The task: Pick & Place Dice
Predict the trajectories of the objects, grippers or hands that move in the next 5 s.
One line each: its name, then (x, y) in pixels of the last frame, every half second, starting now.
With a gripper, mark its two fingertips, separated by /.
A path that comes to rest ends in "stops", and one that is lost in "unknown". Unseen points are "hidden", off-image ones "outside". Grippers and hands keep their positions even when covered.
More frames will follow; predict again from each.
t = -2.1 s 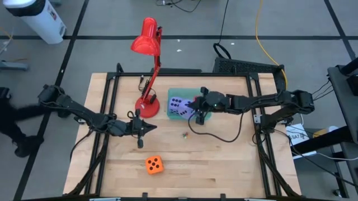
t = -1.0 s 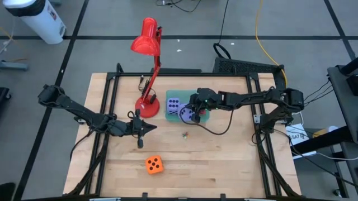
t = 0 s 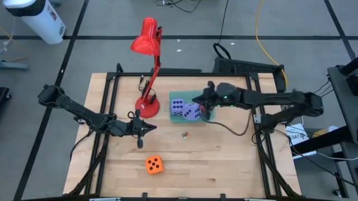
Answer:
robot's left gripper: (157, 127)/(157, 128) (154, 130)/(154, 130) (147, 133)/(147, 133) (147, 132)/(147, 132) (150, 137)/(150, 139) (153, 159)/(152, 169) (152, 156)/(151, 172) (152, 151)/(151, 167) (153, 157)/(153, 172) (155, 153)/(158, 167) (162, 158)/(163, 172)
robot's right gripper: (192, 100)/(192, 100) (206, 109)/(206, 109) (213, 115)/(213, 115) stops

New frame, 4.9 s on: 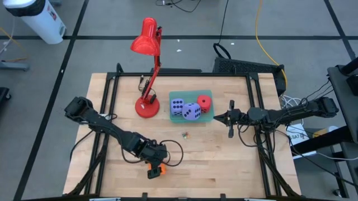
robot's left gripper: (161, 157)/(163, 172) (160, 157)/(161, 172) (154, 159)/(155, 174) (155, 153)/(155, 170) (157, 157)/(157, 174) (156, 156)/(157, 172) (158, 161)/(158, 178) (158, 161)/(158, 178) (158, 158)/(159, 175) (156, 158)/(157, 174) (155, 151)/(156, 168)

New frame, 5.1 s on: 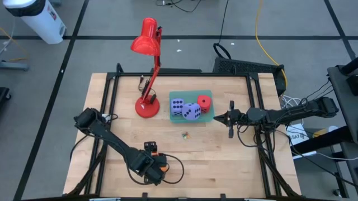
orange die: (159, 162) (160, 158) (159, 156) (158, 158) (157, 157) (160, 152) (168, 140) (172, 125) (177, 111) stops
robot's left gripper: (155, 152)/(155, 168) (160, 148)/(159, 164) (161, 148)/(161, 164) (161, 151)/(160, 166) (160, 152)/(161, 166) (164, 146)/(163, 161) (172, 134)/(170, 151) (180, 105)/(180, 123) (178, 98)/(181, 112) (178, 103)/(181, 117) (176, 104)/(179, 118)
robot's right gripper: (214, 118)/(214, 118) (214, 118)/(214, 118) (214, 118)/(214, 118) (214, 118)/(214, 118) (214, 118)/(214, 118) (214, 118)/(214, 118) (214, 118)/(214, 118) (214, 118)/(214, 118) (213, 117)/(213, 117) (204, 119)/(204, 119) (193, 120)/(193, 120)

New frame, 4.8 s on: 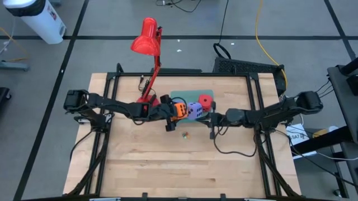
small purple die: (178, 107) hidden hidden (180, 104) (182, 102) stops
large purple die: (194, 111) (193, 110) (192, 110) (192, 107) (194, 105) stops
orange die: (178, 111) (177, 109) (176, 108) (177, 108) (179, 106) (179, 105) (179, 104) stops
robot's left gripper: (176, 106)/(179, 120) (176, 99)/(178, 114) (175, 96)/(178, 110) (177, 103)/(179, 117) (177, 102)/(178, 116) (178, 101)/(179, 114) (180, 99)/(180, 113) (181, 98)/(182, 112) (181, 97)/(183, 111) (181, 95)/(183, 110) (180, 93)/(182, 108)
robot's right gripper: (195, 120)/(195, 120) (193, 119)/(193, 119) (193, 115)/(193, 115) (194, 116)/(194, 116) (192, 118)/(192, 118) (181, 107)/(181, 107) (179, 101)/(179, 101) (181, 102)/(181, 102) (181, 103)/(181, 103) stops

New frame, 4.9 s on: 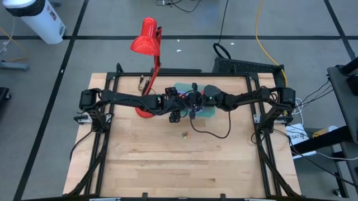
orange die: (178, 102) (180, 100) (180, 100) (181, 100) (181, 100) (182, 99) (182, 99) (182, 98) stops

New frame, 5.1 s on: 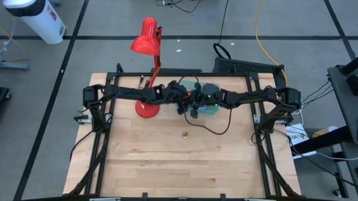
orange die: (184, 97) (182, 97) (182, 96) (182, 95) (180, 95) (176, 96) (179, 98) (183, 95) (185, 93) (179, 97) (177, 97)
robot's left gripper: (183, 92)/(188, 104) (183, 89)/(188, 102) (181, 90)/(187, 102) (181, 90)/(186, 103) (180, 92)/(184, 105) (180, 88)/(183, 102) (179, 92)/(182, 106) (186, 88)/(189, 103) (189, 86)/(192, 99) (179, 91)/(182, 104) (179, 91)/(181, 105)
robot's right gripper: (188, 109)/(188, 109) (188, 109)/(188, 109) (184, 106)/(184, 106) (186, 104)/(186, 104) (192, 103)/(192, 103) (191, 101)/(191, 101) (188, 102)/(188, 102) (187, 104)/(187, 104) (186, 104)/(186, 104) (191, 102)/(191, 102) (184, 105)/(184, 105)

